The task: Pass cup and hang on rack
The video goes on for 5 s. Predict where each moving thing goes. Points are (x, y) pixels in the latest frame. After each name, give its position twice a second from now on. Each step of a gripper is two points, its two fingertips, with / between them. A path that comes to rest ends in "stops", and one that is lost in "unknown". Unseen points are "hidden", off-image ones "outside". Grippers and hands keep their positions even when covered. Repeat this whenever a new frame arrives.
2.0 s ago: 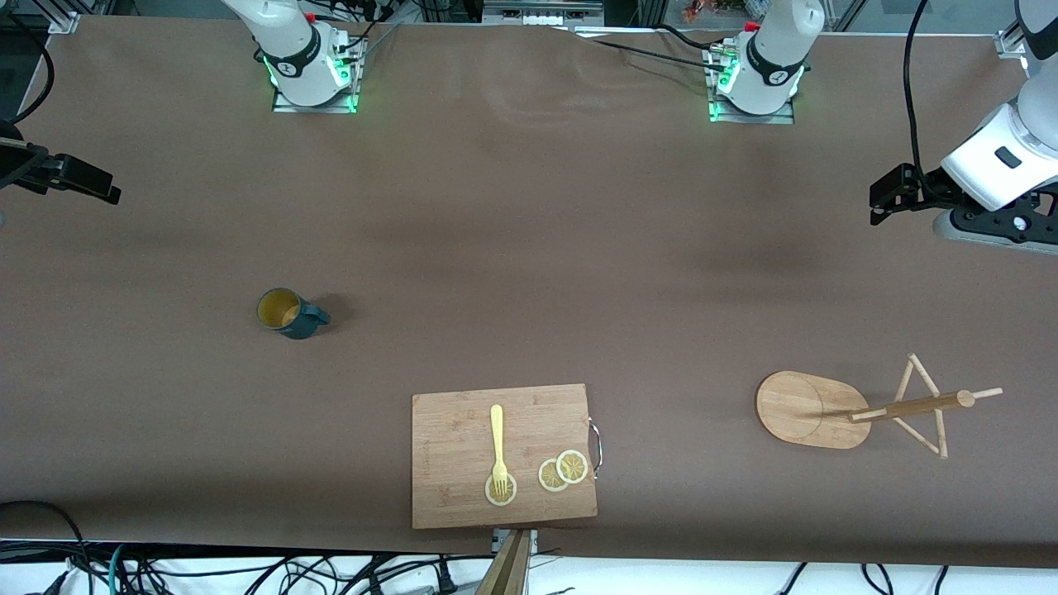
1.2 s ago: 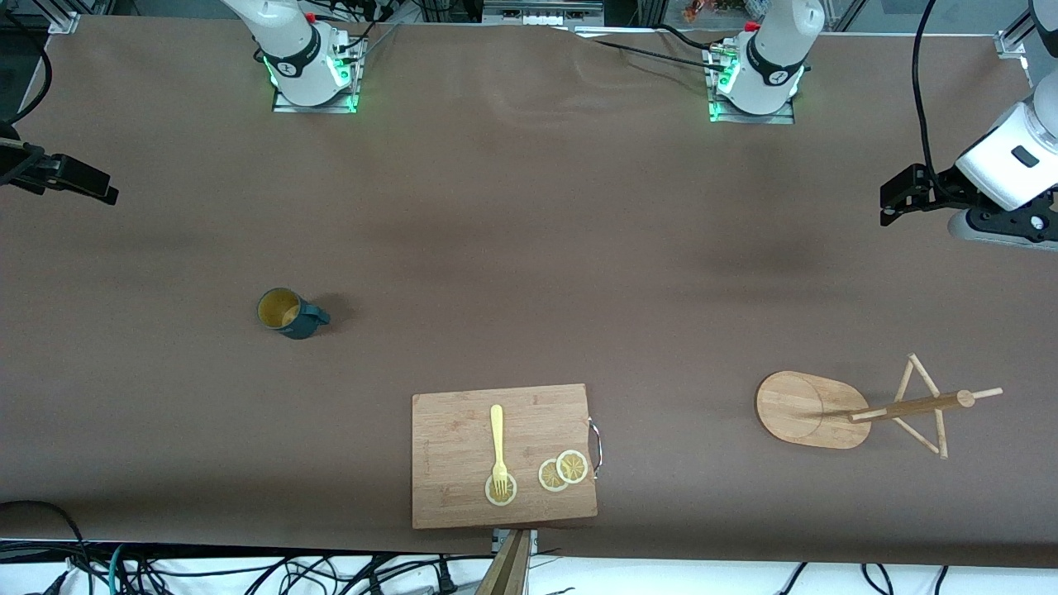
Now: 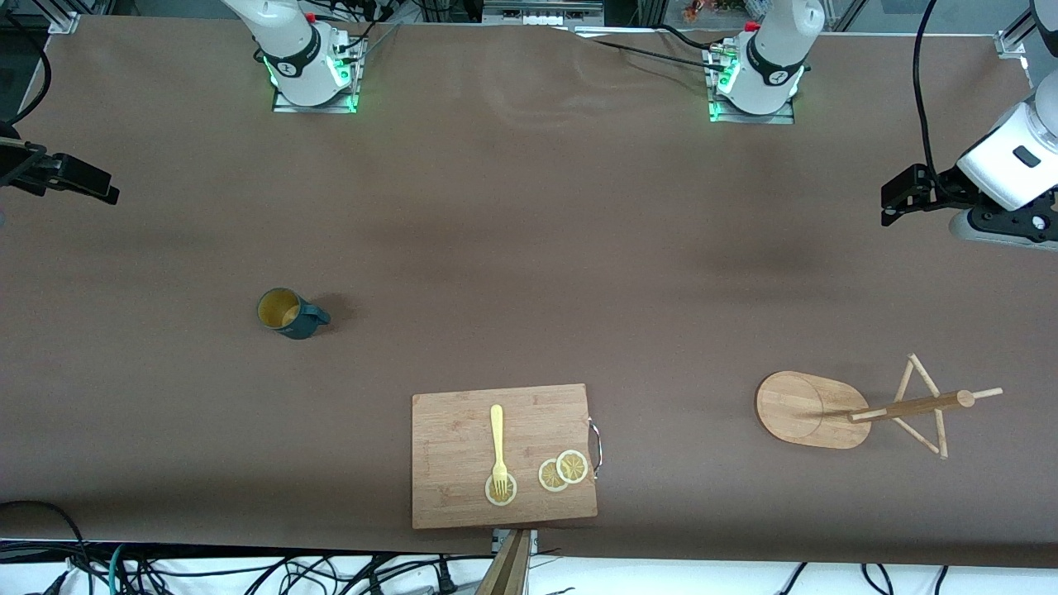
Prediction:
teal mug with yellow interior: (291, 314) (291, 314) (291, 314) (291, 314) (291, 314) (291, 314) (291, 314) (291, 314) (293, 314) (301, 311) (348, 329)
robot's right gripper: (47, 189)/(113, 197) (56, 199)/(119, 207) (77, 214)/(137, 222) (135, 245)/(190, 249) (189, 261)/(238, 263) (213, 268)/(258, 273) (223, 293)/(267, 298) (229, 300)/(271, 305) (250, 304)/(272, 306) (269, 306)/(271, 306) (311, 324)/(313, 324)

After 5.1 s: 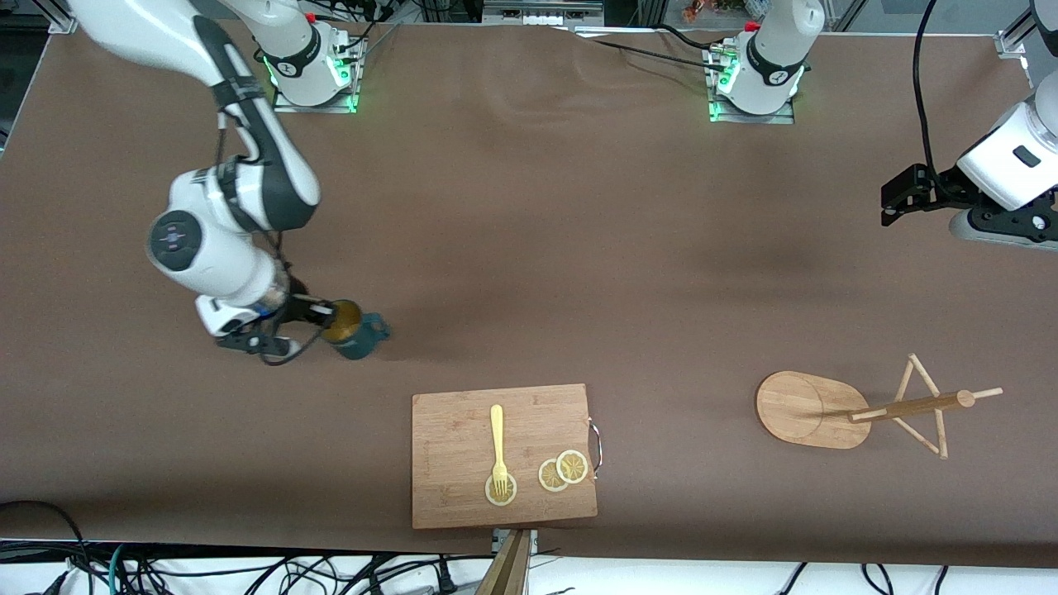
teal mug with yellow interior: (354, 331) (481, 322) (551, 297) (586, 282) (595, 275) stops
robot's left gripper: (886, 219)/(957, 229) (886, 219)/(957, 229) (886, 220)/(956, 230) (879, 227)/(949, 237) (869, 238)/(938, 250) (856, 259)/(924, 272) (794, 260)/(851, 278) (744, 239)/(774, 281) (707, 238)/(715, 288) (645, 253)/(647, 299) (627, 249)/(624, 292)
robot's right gripper: (324, 323)/(326, 324) (459, 310)/(460, 311) (543, 284)/(544, 285) (573, 263)/(574, 264) (578, 253)/(587, 257) (557, 249)/(595, 267) (487, 273)/(536, 284) (370, 301)/(425, 296) (262, 319)/(319, 306) (170, 308)/(230, 300) (86, 262)/(151, 259)

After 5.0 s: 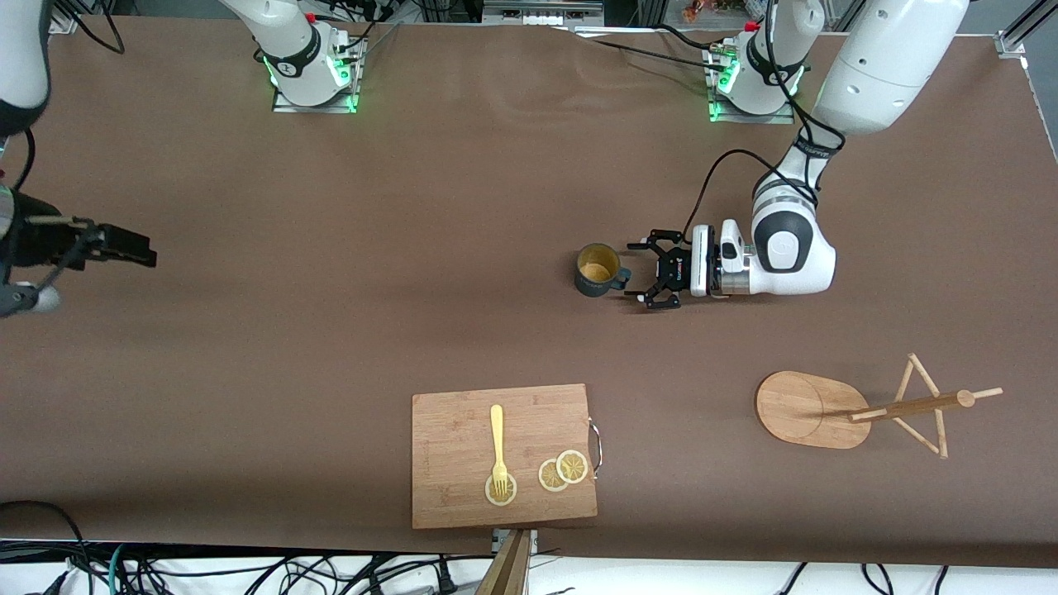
teal mug with yellow interior: (600, 271) (600, 271) (603, 267) (640, 256) (725, 244) (797, 255) (849, 278) (870, 309) (892, 341) (905, 362) (904, 364)
robot's left gripper: (627, 249)/(625, 292) (620, 258)/(618, 283) (619, 262)/(618, 271) (647, 251)/(646, 261) (744, 233)/(742, 244) (809, 222)/(805, 232) (889, 266)/(881, 271) (935, 305)/(924, 306) (938, 335)/(927, 334) (933, 343)/(922, 341) (940, 335)/(912, 330)
robot's right gripper: (87, 264)/(152, 261) (16, 208)/(85, 211) (7, 178)/(76, 183) (17, 191)/(85, 193) stops

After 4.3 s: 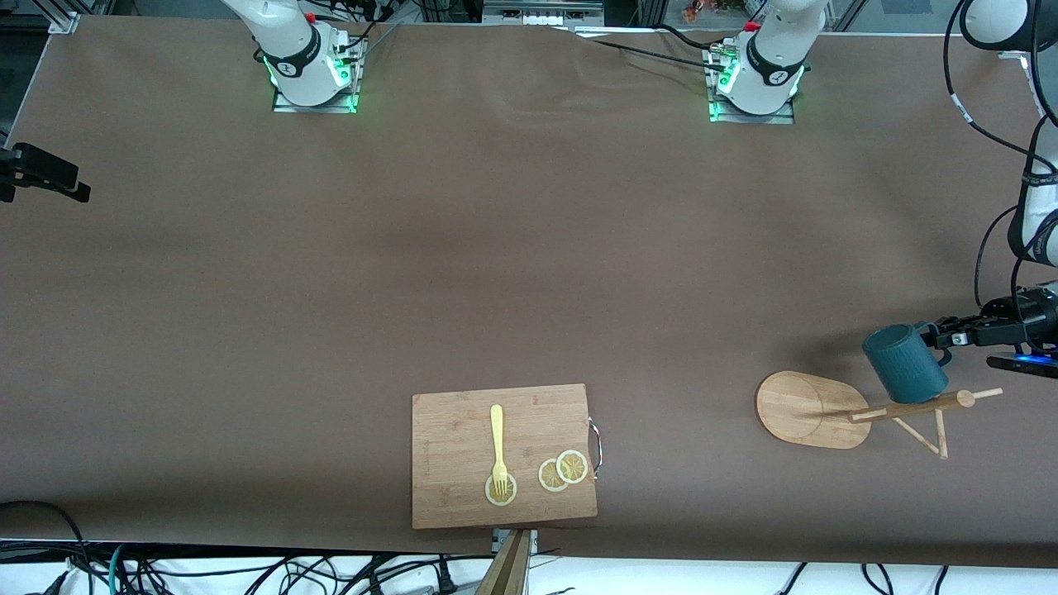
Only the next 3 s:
robot's left gripper: (934, 341)/(924, 340) (939, 342)/(915, 338) (935, 317)/(928, 313) (910, 301)/(953, 307) (842, 286)/(902, 289) (817, 275)/(879, 283) (854, 234)/(920, 245)

